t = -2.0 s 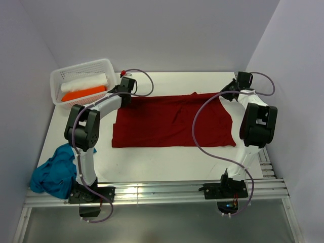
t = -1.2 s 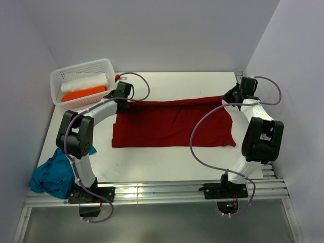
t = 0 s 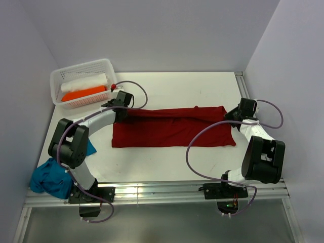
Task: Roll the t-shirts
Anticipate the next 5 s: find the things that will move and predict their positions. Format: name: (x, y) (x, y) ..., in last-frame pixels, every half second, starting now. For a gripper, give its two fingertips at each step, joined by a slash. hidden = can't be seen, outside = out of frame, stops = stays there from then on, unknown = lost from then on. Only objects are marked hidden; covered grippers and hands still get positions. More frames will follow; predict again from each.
robot's left gripper: (116, 115)/(116, 115) (111, 122)/(121, 121) (109, 117)/(121, 115) (105, 118)/(116, 115) (106, 117)/(117, 114) (106, 117)/(116, 114) (106, 117)/(116, 114) (110, 117)/(120, 114) (146, 113)/(157, 113) (170, 117)/(180, 120) (179, 121)/(189, 124)
robot's right gripper: (224, 117)/(225, 118) (226, 116)/(230, 122) (215, 103)/(220, 107) (198, 105)/(203, 108) (193, 104)/(199, 107) (196, 108)/(196, 108) (192, 113)/(192, 113) (191, 123)/(196, 126) (209, 117)/(212, 120) (213, 118)/(217, 121) (214, 123)/(214, 123)

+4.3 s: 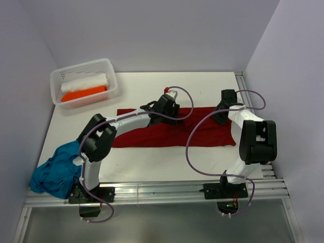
robot's left gripper: (166, 118)/(176, 121) (177, 120)/(187, 122) (183, 124)/(192, 128) (187, 129)/(196, 132) (186, 133)/(194, 136) (165, 123)/(176, 125) (119, 120)/(130, 117) (119, 118)/(130, 114) (122, 118)/(129, 115) (126, 123)/(126, 123) (137, 144)/(137, 144)
robot's right gripper: (212, 118)/(216, 121) (213, 123)/(213, 123) (215, 127)/(215, 127) (216, 130)/(220, 134) (212, 136)/(213, 137) (204, 136)/(210, 143) (201, 144)/(204, 148) (208, 138)/(208, 138) (213, 130)/(213, 130) (213, 123)/(213, 123) (211, 113)/(211, 113)

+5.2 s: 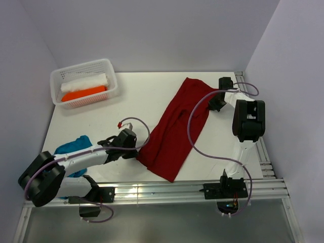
robot's left gripper: (137, 154)/(137, 154) (144, 170)/(144, 170) (150, 174)/(160, 174) (135, 158)/(148, 156) (137, 107)/(147, 104) (148, 103)/(155, 100) (156, 99)/(158, 98) (159, 101)/(160, 101) (158, 103)/(160, 102) (153, 107)/(157, 105) (159, 106)/(164, 105)
robot's right gripper: (209, 109)/(209, 109) (198, 102)/(198, 102) (192, 95)/(192, 95) (193, 93)/(199, 97) (181, 111)/(185, 112) (173, 114)/(177, 116) (173, 116)/(173, 116) (175, 115)/(175, 115) (175, 115)/(179, 116) (174, 127)/(178, 128) (172, 136)/(177, 137)

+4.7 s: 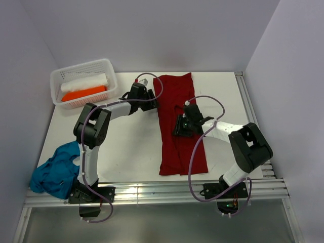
robot's left gripper: (154, 108)/(160, 106) (161, 106)/(165, 105) (158, 103)/(159, 103) (156, 102)/(158, 101) (157, 99)/(159, 99) (157, 98)/(158, 98) (157, 98)/(158, 98) (157, 98)/(158, 98) (152, 99)/(159, 98) (147, 98)/(160, 97) (147, 96)/(159, 94)
robot's right gripper: (173, 133)/(177, 134) (173, 137)/(174, 137) (178, 134)/(178, 134) (179, 137)/(182, 138) (180, 145)/(186, 146) (176, 160)/(181, 160) (176, 165)/(176, 165) (181, 169)/(183, 169) (184, 163)/(190, 164) (188, 160)/(195, 161) (190, 154)/(197, 156)

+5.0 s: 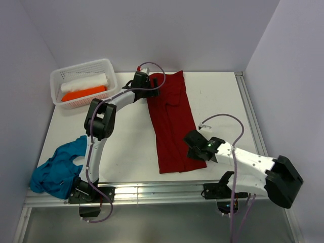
red t-shirt: (175, 123) (170, 120) (166, 121) (166, 121) (166, 121) (166, 121) (166, 121) (166, 121) (166, 121) (166, 118) (166, 112)
robot's left gripper: (147, 96)/(159, 94) (148, 91)/(159, 89) (143, 96)/(155, 94) (128, 99)/(142, 95) (126, 143)/(140, 139) (128, 159)/(141, 155) (134, 160)/(144, 158) (143, 162)/(146, 162) (145, 164)/(145, 164) (144, 155)/(144, 155) (143, 143)/(143, 143)
robot's right gripper: (190, 154)/(197, 156) (181, 156)/(187, 157) (171, 161)/(180, 162) (174, 157)/(184, 158) (183, 166)/(191, 167) (181, 166)/(186, 167) (183, 167)/(183, 167) (183, 166)/(183, 166) (183, 164)/(183, 164) (182, 155)/(182, 155) (184, 145)/(184, 145)

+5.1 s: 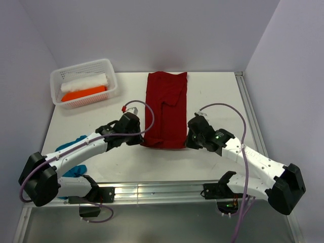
robot's left gripper: (143, 140)/(143, 140) (145, 133)/(145, 133) (145, 128)/(145, 128) (146, 125)/(146, 125) (146, 122)/(146, 122) (142, 121)/(151, 119) (137, 119)/(147, 117) (135, 138)/(144, 136) (140, 134)/(148, 132) (145, 134)/(145, 134) (142, 136)/(142, 136)
robot's right gripper: (185, 144)/(185, 144) (186, 139)/(186, 139) (185, 132)/(185, 132) (185, 128)/(185, 128) (185, 123)/(185, 123) (182, 121)/(189, 123) (186, 122)/(192, 124) (185, 136)/(192, 139) (182, 136)/(186, 138) stops

